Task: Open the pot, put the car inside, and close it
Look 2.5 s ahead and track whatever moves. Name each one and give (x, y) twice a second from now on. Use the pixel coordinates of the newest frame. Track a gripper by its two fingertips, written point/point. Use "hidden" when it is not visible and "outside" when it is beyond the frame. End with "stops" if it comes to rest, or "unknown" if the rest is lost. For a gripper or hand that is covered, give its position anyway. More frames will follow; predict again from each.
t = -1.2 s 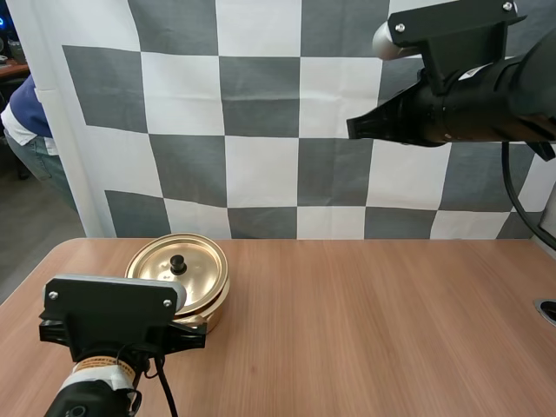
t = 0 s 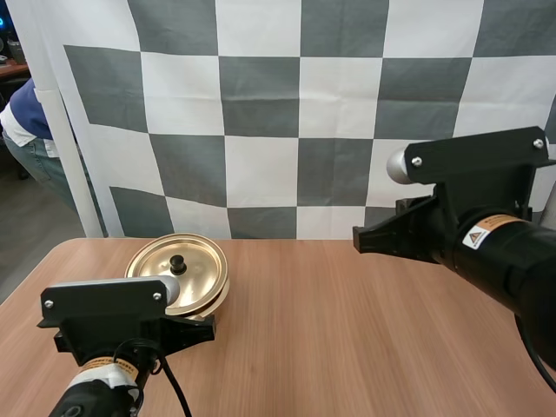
robot's right gripper: (404, 210)/(404, 209) (412, 255)/(412, 255) (410, 273)/(410, 273) (405, 277)/(405, 277) (398, 296)/(398, 296) (398, 296)/(398, 296)

